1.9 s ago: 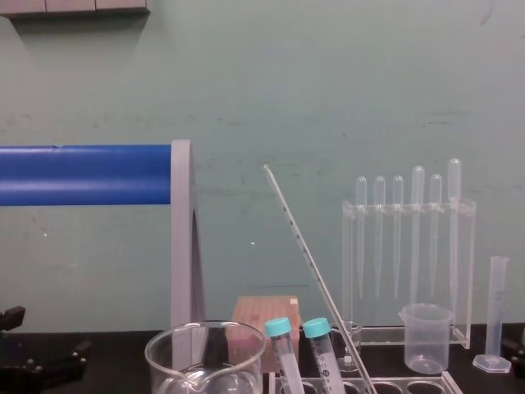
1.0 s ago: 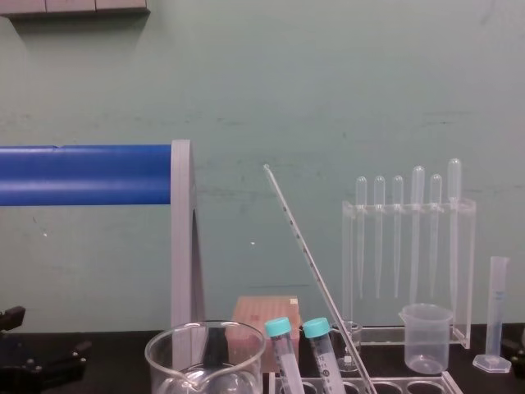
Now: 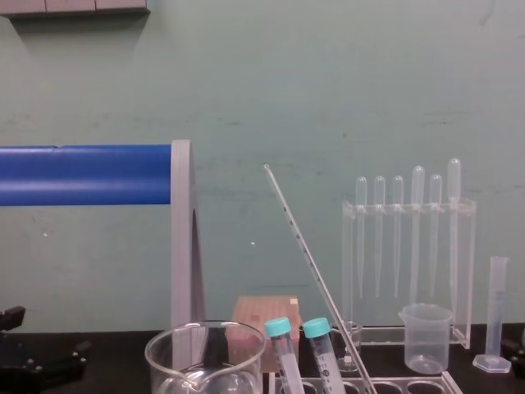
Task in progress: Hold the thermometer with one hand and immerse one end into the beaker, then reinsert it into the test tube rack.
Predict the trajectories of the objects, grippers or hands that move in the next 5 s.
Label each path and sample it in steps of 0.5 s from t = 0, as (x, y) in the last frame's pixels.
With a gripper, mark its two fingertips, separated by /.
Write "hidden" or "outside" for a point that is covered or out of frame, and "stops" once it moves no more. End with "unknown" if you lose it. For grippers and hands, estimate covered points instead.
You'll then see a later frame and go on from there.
glass thermometer with red bulb: (342, 326) (342, 326) (342, 326) (342, 326) (342, 326) (342, 326) (342, 319) (341, 284) (343, 226) (347, 45) (354, 23)
right black gripper: (504, 347)/(523, 337) (449, 276)/(503, 261) (312, 212)/(354, 203) (257, 250)/(303, 232) (257, 253)/(297, 235) (264, 248)/(290, 237) (278, 237)/(286, 233) (285, 199)/(292, 197) (304, 134)/(310, 133) outside outside

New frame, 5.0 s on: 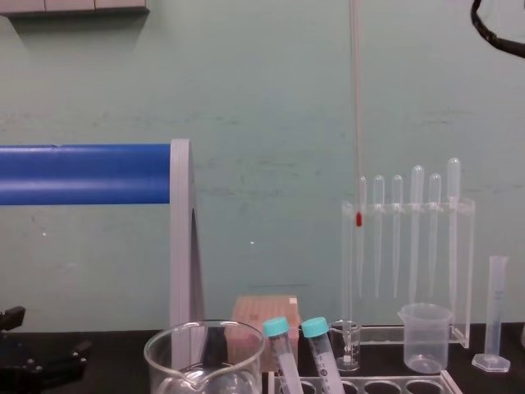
glass thermometer with red bulb: (354, 23) (271, 95) (187, 166) (175, 227) (179, 270) (181, 280) (183, 281) (184, 279) (184, 280) (185, 283) (186, 284)
right black gripper: outside outside (134, 100)/(142, 98) (137, 147)/(145, 145) (139, 188)/(148, 186) (139, 198)/(148, 196) (142, 199)/(150, 197) (142, 199)/(150, 196) (141, 201)/(149, 197) (142, 204)/(151, 201) (144, 204)/(152, 202)

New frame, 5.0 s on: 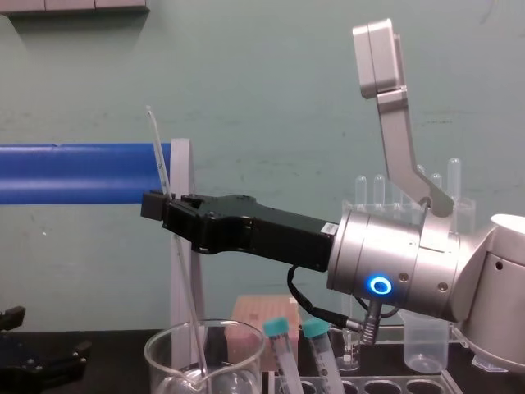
glass thermometer with red bulb: (186, 284) (185, 284) (185, 286) (185, 286) (185, 287) (187, 287) (189, 287) (191, 228) (260, 29) (389, 117) (377, 173)
right black gripper: (144, 204)/(152, 202) (142, 204)/(150, 201) (141, 207)/(149, 204) (141, 207)/(149, 205) (141, 208)/(149, 206) (142, 208)/(151, 206) (146, 207)/(154, 205) (152, 143)/(160, 142) outside (357, 10)/(363, 11) (339, 72)/(346, 72)

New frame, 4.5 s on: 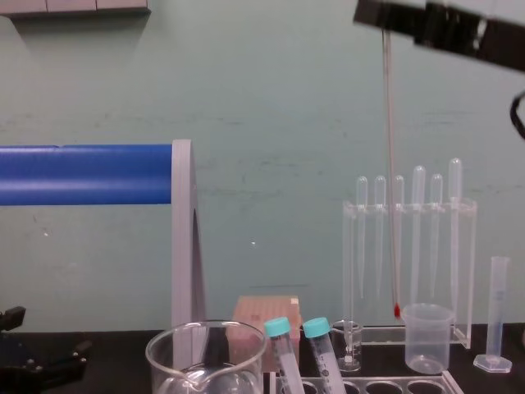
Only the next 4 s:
glass thermometer with red bulb: (389, 117) (377, 173) (365, 229) (356, 268) (351, 285) (346, 301) (337, 318) (334, 324) (334, 324)
right black gripper: (357, 10)/(363, 11) (339, 72)/(346, 72) (322, 134)/(329, 133) (309, 179)/(317, 177) (304, 198)/(315, 194) (300, 210)/(316, 204) (296, 192)/(331, 184) (370, 238)/(422, 228) (422, 279)/(481, 270)

